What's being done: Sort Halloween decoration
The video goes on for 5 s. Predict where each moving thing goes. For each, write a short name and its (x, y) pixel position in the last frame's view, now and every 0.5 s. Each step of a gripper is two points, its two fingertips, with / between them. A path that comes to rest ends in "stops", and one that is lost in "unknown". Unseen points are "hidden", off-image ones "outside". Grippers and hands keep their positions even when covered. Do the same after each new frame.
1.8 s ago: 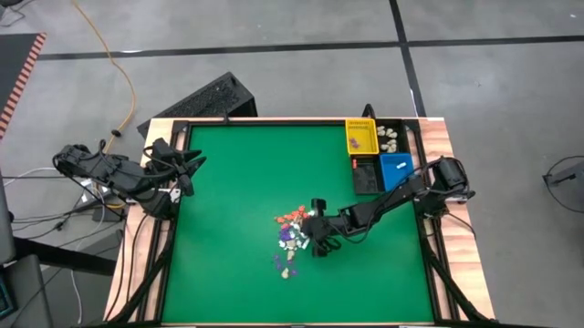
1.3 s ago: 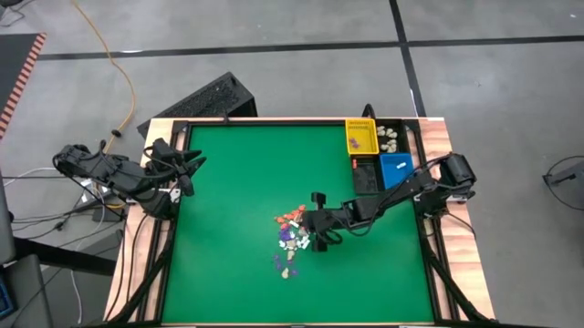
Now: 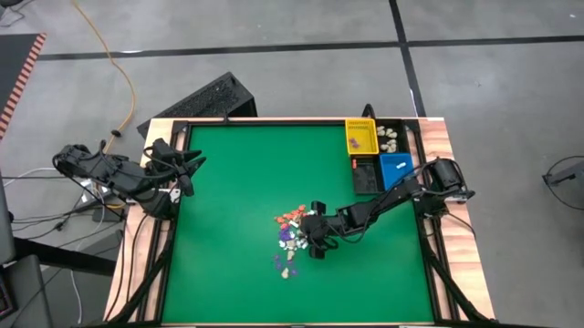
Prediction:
robot's right gripper: (301, 238)/(302, 229) (302, 234)/(302, 232) (300, 234)/(300, 231) (295, 234)/(295, 225) (294, 235)/(294, 226) (293, 238)/(294, 228) (298, 237)/(298, 229) (297, 234)/(297, 229) (295, 227)/(295, 225) (298, 209)/(298, 209) (311, 173)/(311, 172)

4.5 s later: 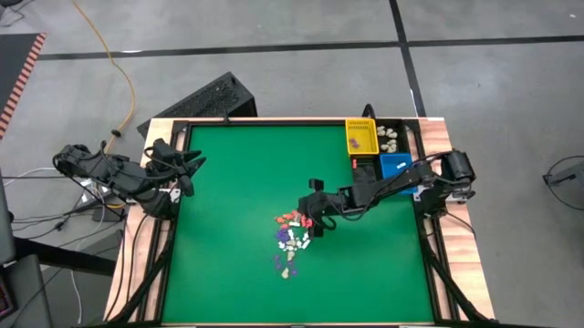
robot's right gripper: (298, 209)/(298, 209) (311, 173)/(311, 172) (359, 128)/(359, 128) (386, 122)/(387, 122) (381, 125)/(388, 124) (323, 154)/(326, 147) (300, 212)/(299, 204) (294, 223)/(294, 216) (297, 225)/(297, 218) stops

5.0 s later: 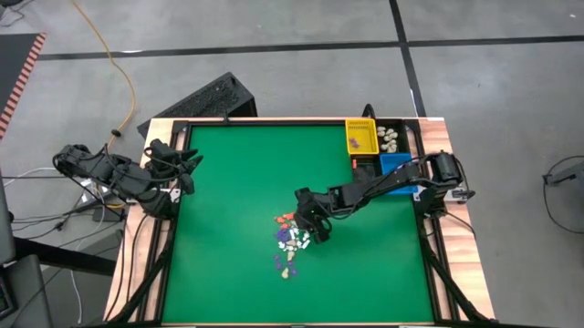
robot's right gripper: (299, 229)/(294, 217) (294, 228)/(291, 216) (295, 229)/(292, 218) (297, 228)/(294, 218) (296, 227)/(294, 219) (295, 224)/(294, 218) (291, 218)/(289, 212) (295, 191)/(295, 185) (340, 135)/(343, 130) (381, 127)/(387, 126) (377, 134)/(386, 132)

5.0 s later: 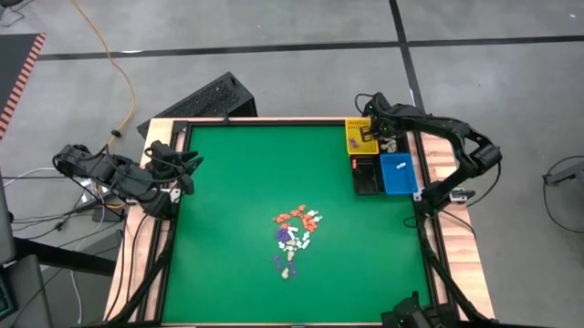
robot's left gripper: (200, 153)/(204, 158) (200, 152)/(204, 158) (199, 152)/(203, 157) (206, 158)/(211, 163) (221, 168)/(224, 174) stops
robot's right gripper: (377, 134)/(386, 132) (361, 125)/(371, 122) (310, 171)/(313, 160) (298, 258)/(295, 245) (292, 285)/(284, 273) (294, 275)/(285, 264) (292, 281)/(282, 272) stops

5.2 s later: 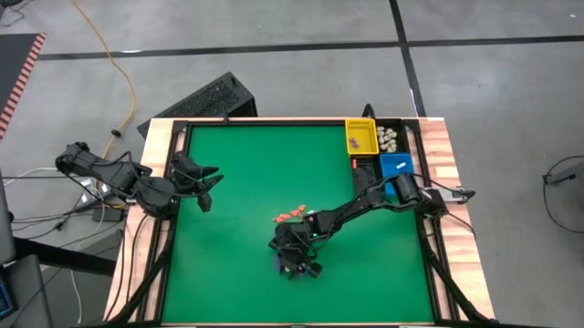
beige miniature skull: (286, 269) (285, 267) (285, 266) hidden hidden hidden hidden hidden hidden (385, 141) (385, 141)
robot's left gripper: (220, 169)/(223, 175) (219, 169)/(223, 175) (219, 169)/(223, 175) (219, 169)/(223, 175) (219, 169)/(223, 175) (219, 167)/(222, 173) (216, 161)/(220, 166) stops
robot's right gripper: (289, 281)/(281, 274) (288, 278)/(281, 273) (285, 273)/(281, 269) (278, 258)/(274, 254) (288, 193)/(286, 188) (340, 130)/(342, 126) (382, 117)/(387, 117) (378, 124)/(385, 124) (336, 137)/(342, 132) (311, 234)/(310, 223) (302, 277)/(299, 265)

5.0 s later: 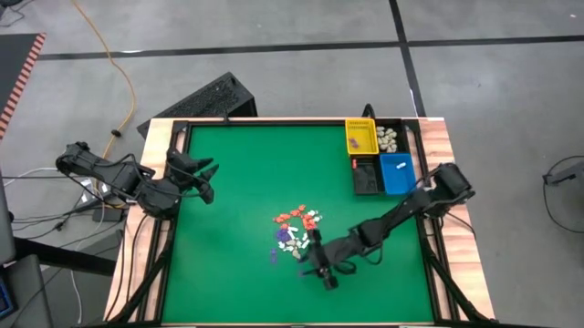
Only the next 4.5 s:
robot's right gripper: (302, 277)/(299, 265) (305, 285)/(297, 272) (305, 283)/(296, 270) (303, 277)/(298, 269) (301, 274)/(299, 271) (298, 241)/(298, 240) (331, 157)/(331, 156) (375, 124)/(376, 123) (360, 138)/(363, 136) (342, 140)/(349, 136)

